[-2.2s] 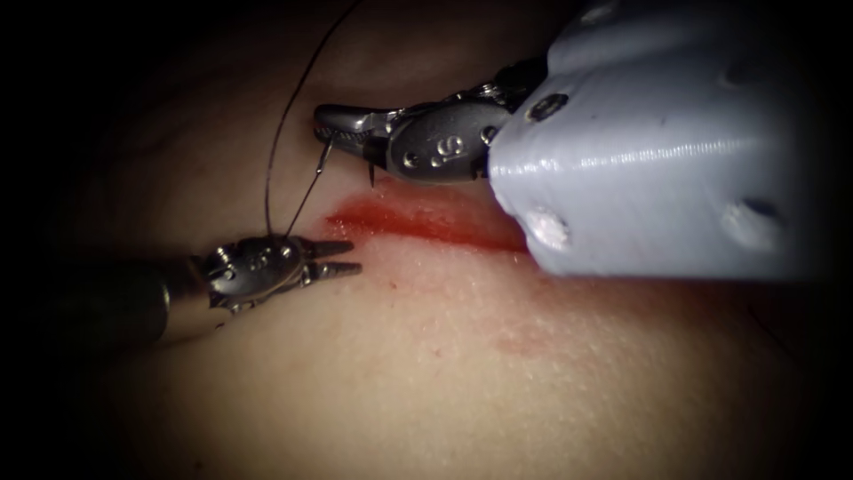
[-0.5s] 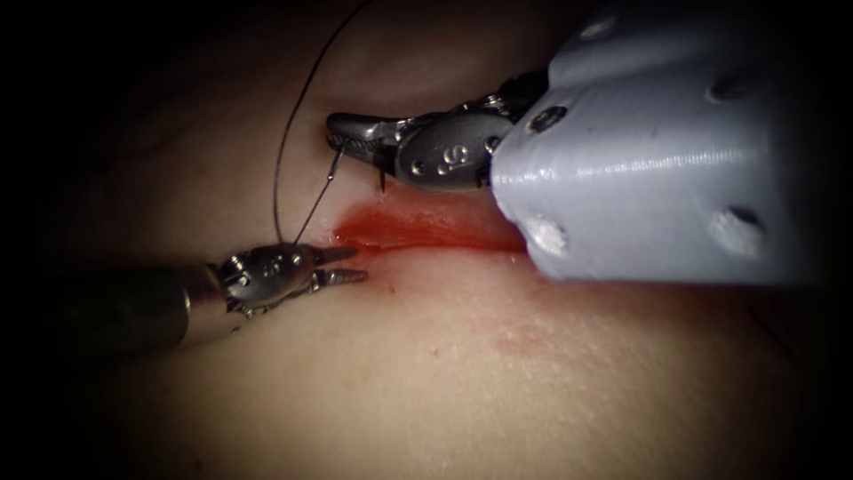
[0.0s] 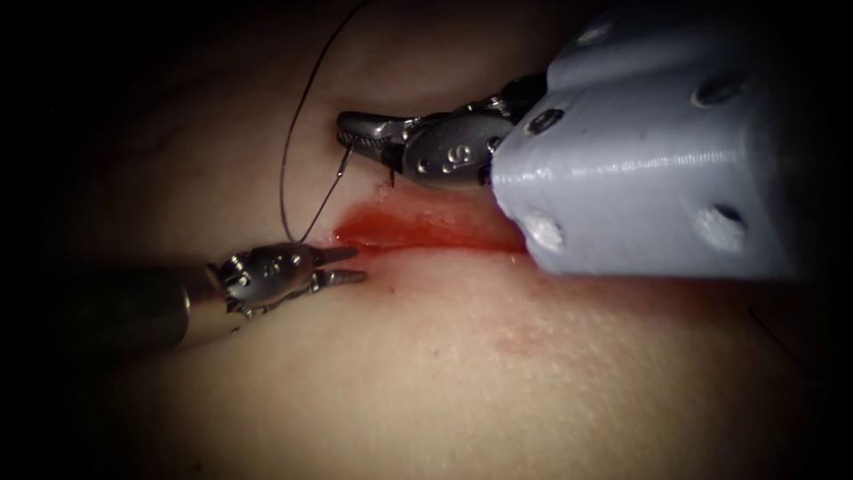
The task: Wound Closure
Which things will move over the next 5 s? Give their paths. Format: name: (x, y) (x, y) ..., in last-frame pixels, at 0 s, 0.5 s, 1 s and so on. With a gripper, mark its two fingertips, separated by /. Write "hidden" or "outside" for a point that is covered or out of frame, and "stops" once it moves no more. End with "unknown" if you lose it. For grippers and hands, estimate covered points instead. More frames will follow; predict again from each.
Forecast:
curved suture needle: (367, 156) (365, 163) (364, 169) (366, 173) (368, 177) (369, 185) (365, 156) (363, 164) (361, 171) (360, 181) (363, 191)
right gripper: (339, 119)/(339, 136) (338, 127)/(338, 143) (337, 135)/(337, 151) (339, 139)/(339, 155) (341, 144)/(341, 160) (343, 153)/(344, 168) (341, 124)/(341, 140) (339, 133)/(339, 148) (337, 141)/(337, 156) (336, 152)/(336, 167) (339, 166)/(339, 181)

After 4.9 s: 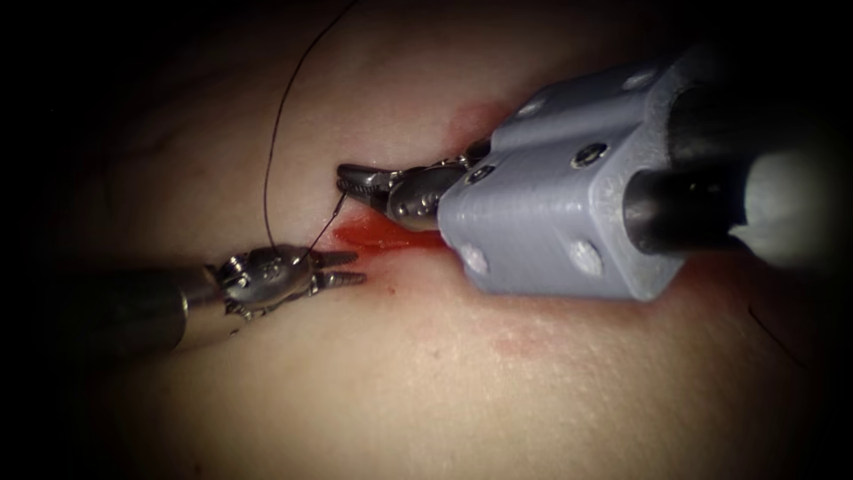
curved suture needle: (363, 195) (365, 177) (370, 170) (372, 174) (373, 184) (374, 187) (371, 195) (373, 215) (378, 231) (378, 217) (378, 215)
black suture thread: (272, 149) (283, 123) (298, 95) (308, 79) (317, 74) (325, 71) (335, 69) (338, 75) (343, 84) (357, 74) (366, 70)
right gripper: (339, 169)/(339, 184) (343, 152)/(340, 168) (349, 139)/(343, 155) (352, 133)/(344, 147) (355, 135)/(346, 148) (357, 135)/(347, 150) (357, 144)/(344, 159) (356, 167)/(344, 181) (363, 180)/(345, 199) (365, 152)/(343, 182) (364, 128)/(343, 158)

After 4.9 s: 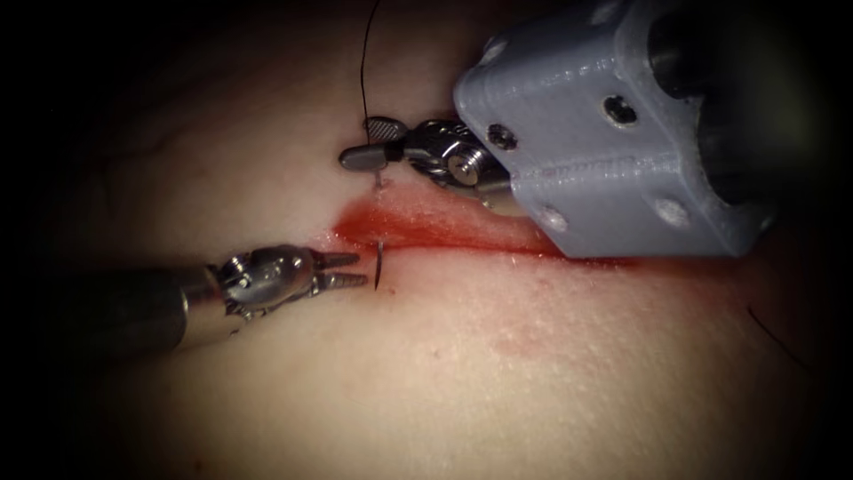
curved suture needle: (378, 213) (378, 220) (375, 241) (379, 236) (382, 233) (383, 234) (380, 238) (378, 242) (372, 257) (369, 293) (369, 329)
black suture thread: (363, 71) (380, 69) (375, 76) (398, 82) (412, 85) (413, 86) (415, 87) (418, 88) (364, 100) (360, 123) (365, 136)
left gripper: (359, 259)/(367, 280) (359, 260)/(368, 281) (359, 261)/(367, 283) (366, 260)/(372, 283) (380, 255)/(384, 285) (395, 252)/(400, 289) (400, 258)/(404, 286) (404, 264)/(408, 284) (386, 277)/(389, 291) (378, 309)/(380, 324) (376, 343)/(377, 361)
right gripper: (364, 124)/(340, 159) (364, 145)/(357, 155) (355, 164)/(346, 173) (392, 161)/(375, 185) (429, 152)/(406, 184) (451, 143)/(426, 173) (449, 146)/(424, 176) (447, 149)/(423, 179) (448, 154)/(424, 185) (444, 181)/(424, 218) (456, 189)/(439, 229)

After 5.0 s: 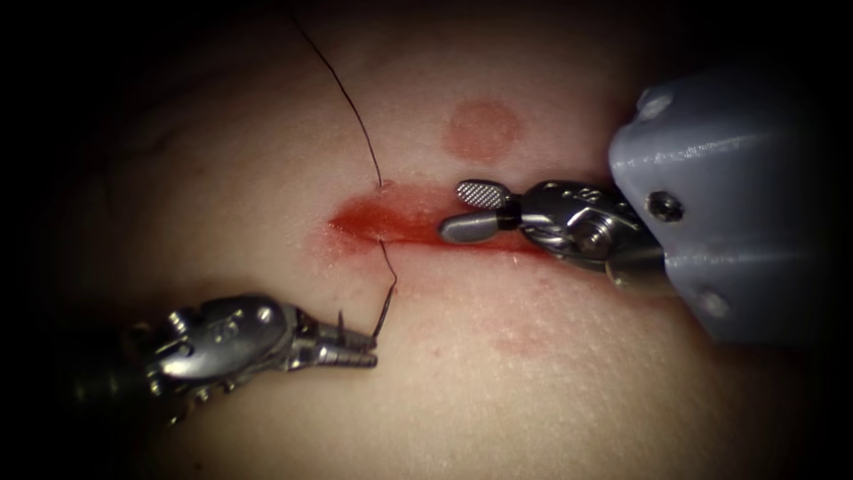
curved suture needle: (369, 329) (376, 239) (378, 222) (381, 205) (382, 192) (382, 192) (384, 193) (390, 198) (393, 200) stops
black suture thread: (365, 136) (381, 144) (386, 126) (392, 108) (396, 93) (396, 93) (397, 93) (399, 93) (400, 95) (401, 99) (406, 104)
left gripper: (376, 343)/(377, 361) (376, 268)/(377, 291) (384, 257)/(386, 280) (392, 245)/(394, 269) (399, 236)/(401, 260) (399, 237)/(400, 261) (401, 238)/(402, 263) (408, 244)/(409, 269) (411, 248)/(412, 272) (410, 253)/(410, 277) (405, 250)/(407, 287)
right gripper: (456, 189)/(439, 229) (476, 189)/(460, 229) (453, 174)/(438, 209) (430, 158)/(416, 188) (414, 145)/(401, 172) (426, 144)/(415, 170) (411, 147)/(404, 170) (396, 148)/(388, 172) (384, 152)/(378, 175) (375, 163)/(372, 181) (377, 171)/(377, 181)

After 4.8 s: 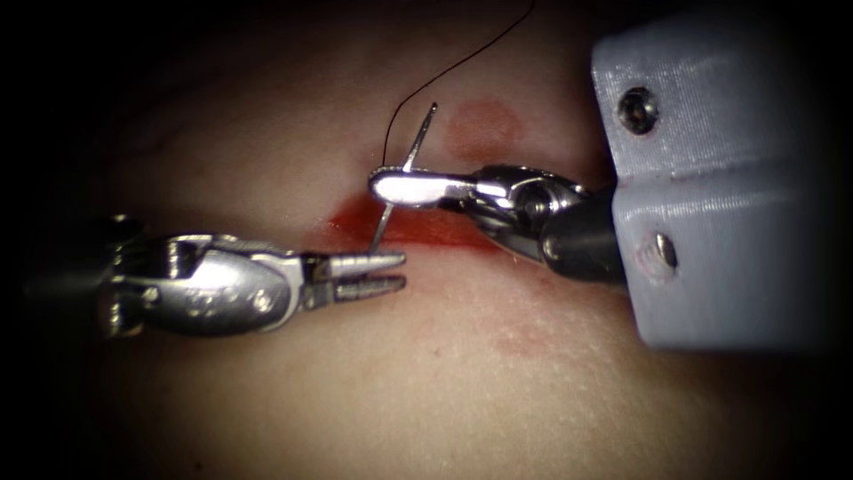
curved suture needle: (389, 208) (398, 200) (401, 198) (402, 198) (404, 197) (404, 195) (398, 194) (389, 192) (387, 185) stops
black suture thread: (404, 103) (410, 107) (413, 108) (415, 108) (417, 108) (415, 111) (409, 115) (404, 121) (402, 123) stops
left gripper: (405, 257)/(405, 281) (405, 240)/(410, 296) (390, 234)/(394, 285) (371, 232)/(374, 267) (352, 230)/(353, 250) (377, 242)/(377, 254) (386, 240)/(384, 249) (379, 235)/(377, 243) stops
right gripper: (372, 176)/(372, 187) (385, 164)/(385, 173) (389, 155)/(387, 166) (390, 147)/(385, 159) (392, 139)/(384, 153) (390, 135)/(383, 149) (382, 135)/(375, 149) (371, 134)/(365, 149) stops

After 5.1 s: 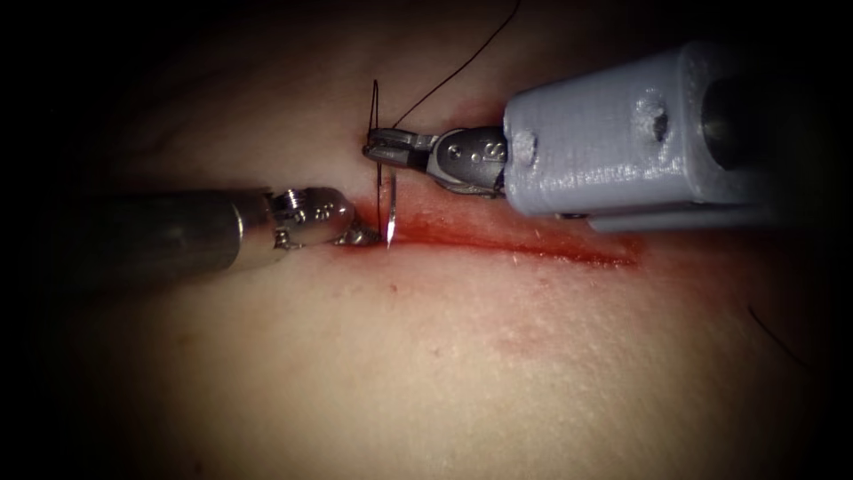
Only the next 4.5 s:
curved suture needle: (389, 183) (375, 191) (361, 200) (360, 212) (371, 213) (372, 218) (373, 222) (374, 227) stops
black suture thread: (397, 125) (395, 131) (392, 136) stops
left gripper: (381, 237)/(377, 244) (371, 250)/(367, 257) (360, 263)/(356, 271) (353, 269)/(349, 277) (350, 272)/(346, 280) (350, 273)/(346, 281) (349, 274)/(345, 282) (347, 276)/(343, 285) (340, 293)/(336, 302) (364, 292)/(361, 301)
right gripper: (368, 135)/(364, 151) (353, 146)/(349, 163) (337, 157)/(333, 175) (336, 168)/(332, 185) (345, 169)/(341, 185) (349, 174)/(344, 190) (353, 178)/(347, 194) (354, 182)/(349, 197) (355, 181)/(347, 194) (359, 176)/(351, 190)

